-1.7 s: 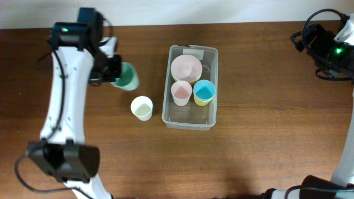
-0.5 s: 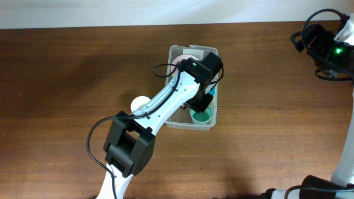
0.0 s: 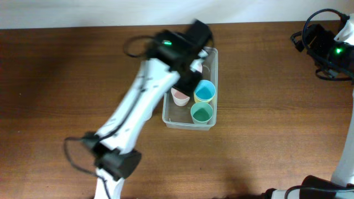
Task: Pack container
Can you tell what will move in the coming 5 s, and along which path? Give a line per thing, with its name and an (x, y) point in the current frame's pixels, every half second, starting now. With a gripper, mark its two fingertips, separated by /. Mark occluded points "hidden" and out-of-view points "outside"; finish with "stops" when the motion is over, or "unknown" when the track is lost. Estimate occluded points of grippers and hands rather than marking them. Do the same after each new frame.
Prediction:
cream cup: (142, 108) (142, 108) (142, 108) (142, 95) (155, 89) (178, 100) (180, 109) stops
robot's left gripper: (170, 77)/(188, 87) (121, 89)/(140, 91) (128, 112)/(144, 113) (134, 111)/(134, 111) (145, 82)/(145, 82) (170, 100)/(170, 100) (162, 102)/(176, 108) (123, 71)/(149, 75) (46, 62)/(85, 56) (41, 63)/(81, 56) (41, 63)/(81, 56)

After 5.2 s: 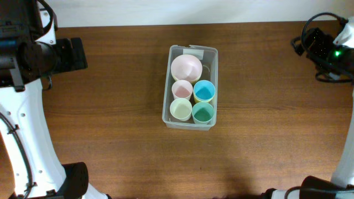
robot's left gripper: (41, 63)/(81, 56) (41, 63)/(81, 56) (41, 63)/(81, 56) (41, 63)/(81, 56) (41, 63)/(81, 56) (41, 63)/(81, 56) (37, 75)/(78, 71) (56, 86)/(94, 87) (77, 128)/(109, 128) (83, 137)/(114, 136) (83, 136)/(114, 136)
robot's right gripper: (293, 43)/(315, 62) (289, 55)/(331, 56) (263, 125)/(296, 125) (253, 135)/(283, 134) (247, 140)/(275, 138) stops

